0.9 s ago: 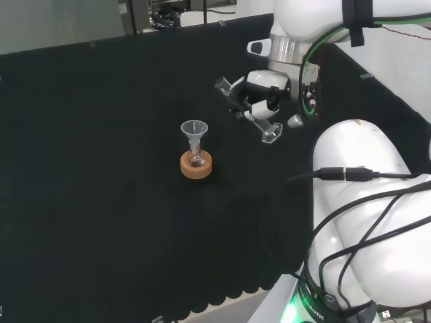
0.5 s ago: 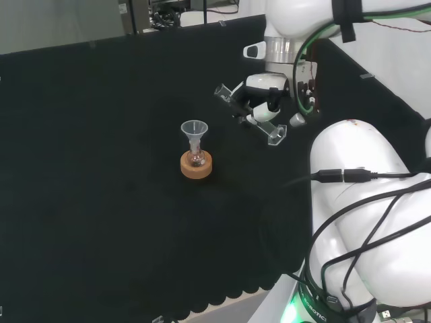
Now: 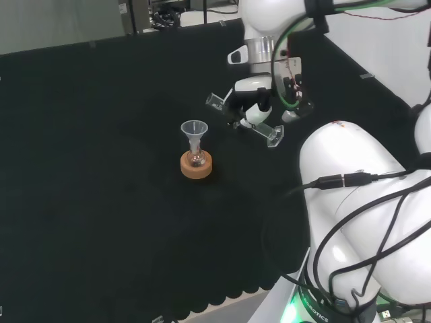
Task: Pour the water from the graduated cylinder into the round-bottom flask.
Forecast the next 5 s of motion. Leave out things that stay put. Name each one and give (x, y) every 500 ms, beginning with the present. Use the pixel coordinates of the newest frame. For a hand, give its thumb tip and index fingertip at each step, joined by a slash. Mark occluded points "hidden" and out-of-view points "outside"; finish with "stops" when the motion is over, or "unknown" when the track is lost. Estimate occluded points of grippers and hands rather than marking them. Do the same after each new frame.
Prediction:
clear graduated cylinder: (244, 118) (245, 122) (245, 124) (243, 126) (239, 125) (243, 122) (243, 121) (236, 121) stops
white and black robot hand: (243, 123)/(234, 125) (244, 126)/(235, 129) (243, 128)/(235, 133) (240, 130)/(233, 135) (236, 130)/(230, 136) (239, 127)/(234, 133) (239, 126)/(233, 131) (233, 126)/(227, 132) stops

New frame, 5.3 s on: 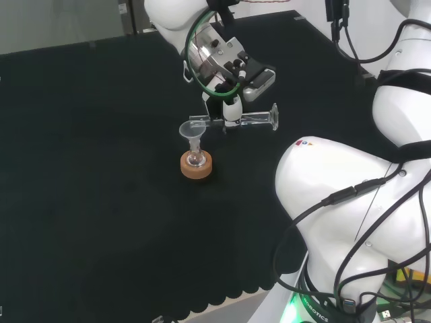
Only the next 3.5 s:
clear graduated cylinder: (233, 119) (235, 119) (240, 117) (241, 117) (241, 117) (239, 117) (237, 115) (239, 113)
white and black robot hand: (230, 124)/(225, 131) (232, 124)/(227, 130) (237, 123)/(232, 129) (238, 122)/(234, 129) (238, 122)/(234, 129) (235, 122)/(230, 129) (234, 120)/(228, 126) (236, 118)/(230, 124)

